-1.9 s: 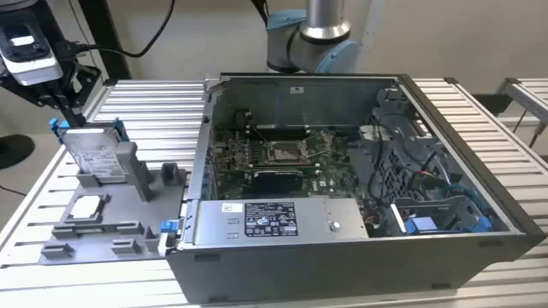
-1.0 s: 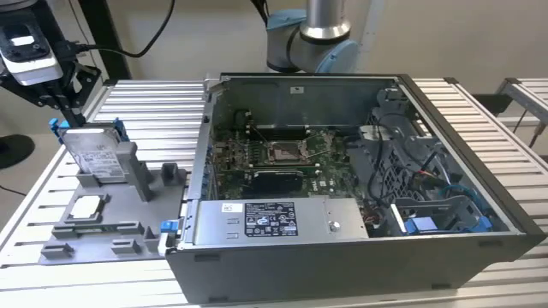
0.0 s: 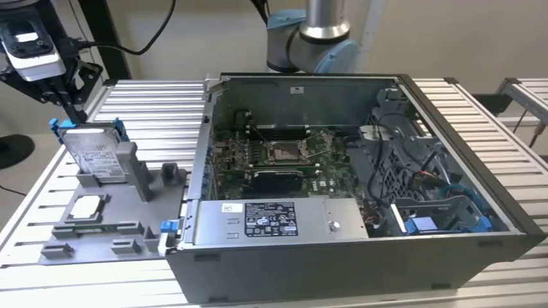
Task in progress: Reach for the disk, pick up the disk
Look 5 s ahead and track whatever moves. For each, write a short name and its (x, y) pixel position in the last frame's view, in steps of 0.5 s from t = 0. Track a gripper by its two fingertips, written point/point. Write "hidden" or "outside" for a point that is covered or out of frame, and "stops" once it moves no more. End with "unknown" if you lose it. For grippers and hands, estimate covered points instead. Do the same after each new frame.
gripper: (83, 123)/(83, 123) (79, 120)/(79, 120) (75, 116)/(75, 116) (73, 113)/(73, 113) (70, 113)/(70, 113) stops

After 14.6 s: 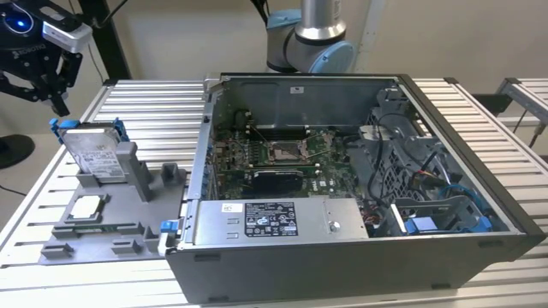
gripper: (64, 115)/(64, 115) (65, 115)/(65, 115) (65, 115)/(65, 115) (65, 115)/(65, 115) (65, 116)/(65, 116) (65, 117)/(65, 117) (66, 118)/(66, 118) (66, 118)/(66, 118) (70, 106)/(57, 124) (75, 96)/(48, 129) (75, 96)/(48, 129)

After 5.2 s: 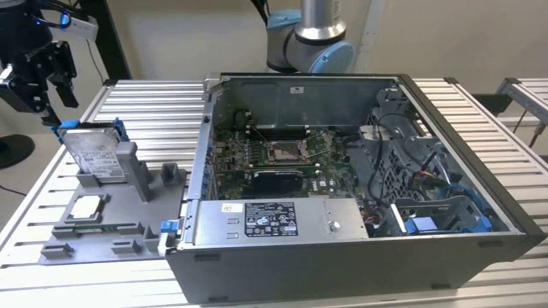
gripper: (75, 96)/(48, 129) (75, 96)/(49, 129) (76, 99)/(50, 132) (76, 99)/(50, 132) (77, 100)/(51, 133) (78, 102)/(52, 135) (79, 104)/(54, 137) (80, 106)/(55, 139) (81, 108)/(57, 141) (82, 110)/(59, 143) (84, 112)/(61, 145)

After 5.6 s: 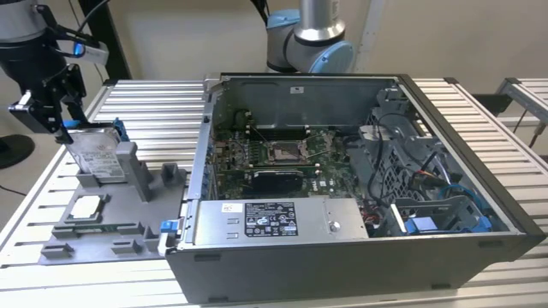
gripper: (84, 114)/(62, 147) (85, 115)/(63, 148) (86, 116)/(64, 149) (86, 117)/(65, 150) (86, 117)/(65, 150) (86, 117)/(65, 150) (87, 118)/(65, 151) (88, 120)/(67, 153) (90, 122)/(69, 155) (91, 124)/(71, 157) (92, 126)/(73, 160)

